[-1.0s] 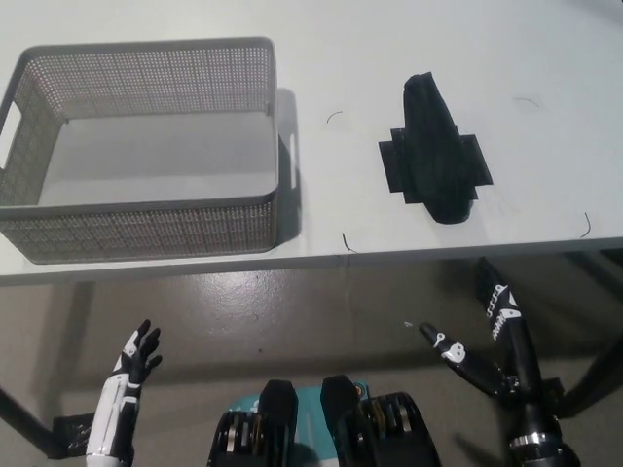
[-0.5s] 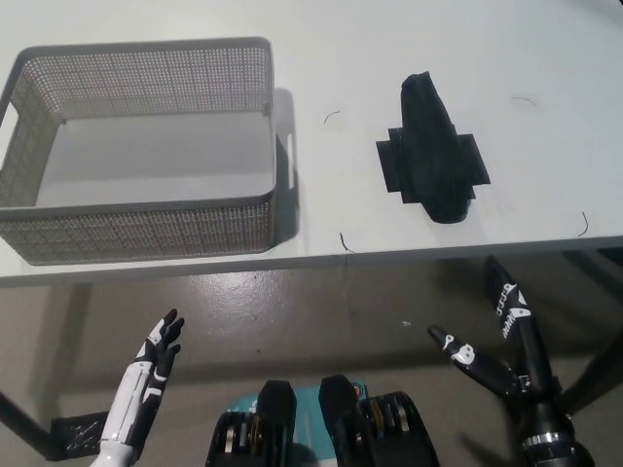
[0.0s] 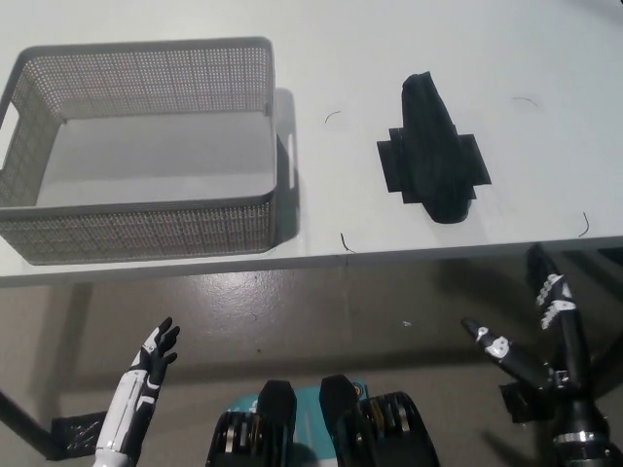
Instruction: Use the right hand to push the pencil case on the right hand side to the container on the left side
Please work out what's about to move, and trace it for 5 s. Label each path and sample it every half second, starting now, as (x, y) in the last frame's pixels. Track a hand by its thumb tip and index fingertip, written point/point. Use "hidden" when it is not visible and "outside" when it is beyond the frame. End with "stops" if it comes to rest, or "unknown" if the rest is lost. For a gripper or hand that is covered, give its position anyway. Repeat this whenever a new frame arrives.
black pencil case: (436, 150) (436, 150) (436, 150) (436, 150) (436, 150) (436, 150) (436, 150) (431, 149) (415, 153) (355, 163) (311, 169)
left robot hand: (157, 328)/(169, 318) (156, 329)/(168, 319) (158, 331)/(170, 321) (158, 332)/(171, 322) (158, 332)/(171, 322) (158, 333)/(171, 323) (158, 332)/(171, 322) (159, 329)/(172, 318) (161, 319)/(174, 308) (161, 309)/(174, 299) (165, 305)/(179, 295)
right robot hand: (464, 321)/(537, 246) (534, 258)/(620, 182) (604, 161)/(621, 102) (592, 54)/(621, 12) (533, 50)/(585, 16) (487, 53)/(528, 34) (448, 79)/(480, 67) (434, 93)/(462, 86) (421, 113)/(443, 96) (357, 131)/(380, 111) (313, 121)/(337, 109)

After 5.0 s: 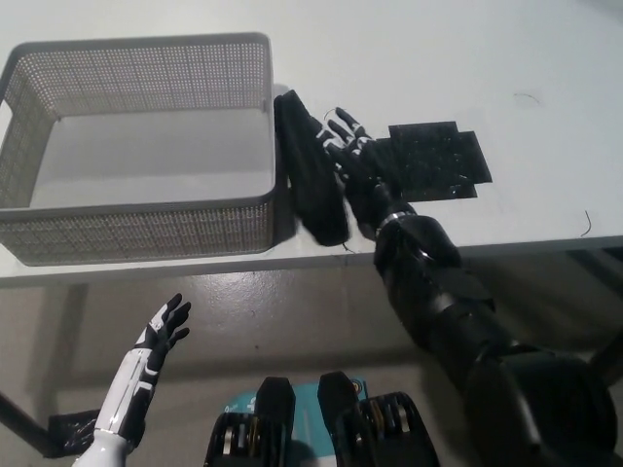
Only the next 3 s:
black pencil case: (311, 169) (297, 170) (294, 169) (301, 169) (306, 169) stops
left robot hand: (165, 305)/(179, 295) (167, 302)/(180, 292) (167, 296)/(181, 287) (167, 294)/(181, 284) (167, 296)/(182, 286) (165, 284)/(180, 275) (148, 285)/(161, 276)
right robot hand: (313, 121)/(337, 109) (291, 109)/(314, 98) (278, 79)/(308, 78) (341, 96)/(379, 78) (499, 164)/(548, 122) (556, 272)/(600, 214) (514, 317)/(552, 264)

